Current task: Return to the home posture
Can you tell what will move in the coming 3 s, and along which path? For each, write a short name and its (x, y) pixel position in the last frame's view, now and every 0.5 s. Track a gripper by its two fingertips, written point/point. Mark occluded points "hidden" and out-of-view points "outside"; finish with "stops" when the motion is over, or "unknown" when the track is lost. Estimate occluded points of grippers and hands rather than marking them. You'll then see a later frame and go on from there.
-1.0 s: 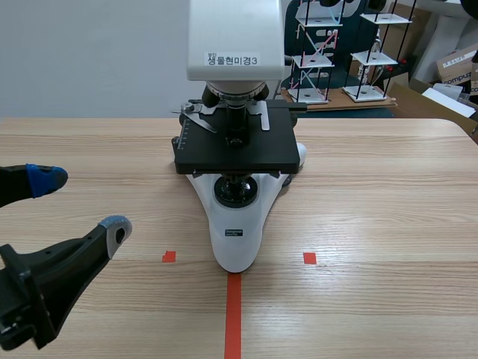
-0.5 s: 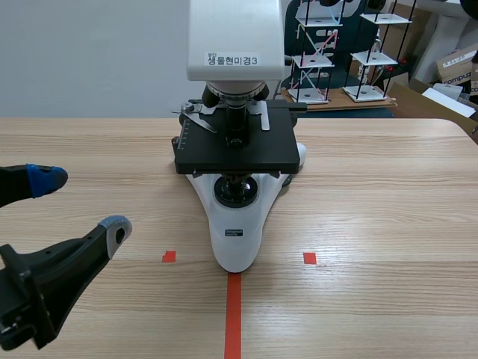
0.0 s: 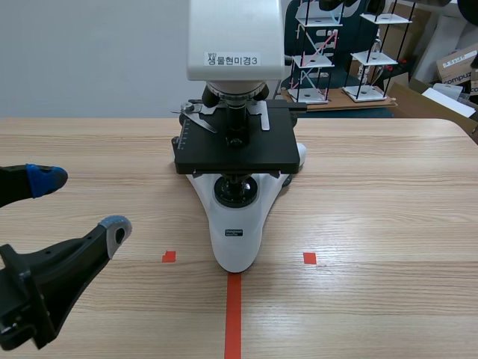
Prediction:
robot's right gripper: outside outside (328, 104)/(400, 68) (307, 209)/(387, 166) (307, 208)/(386, 162) (307, 211)/(386, 166) (307, 211)/(385, 166)

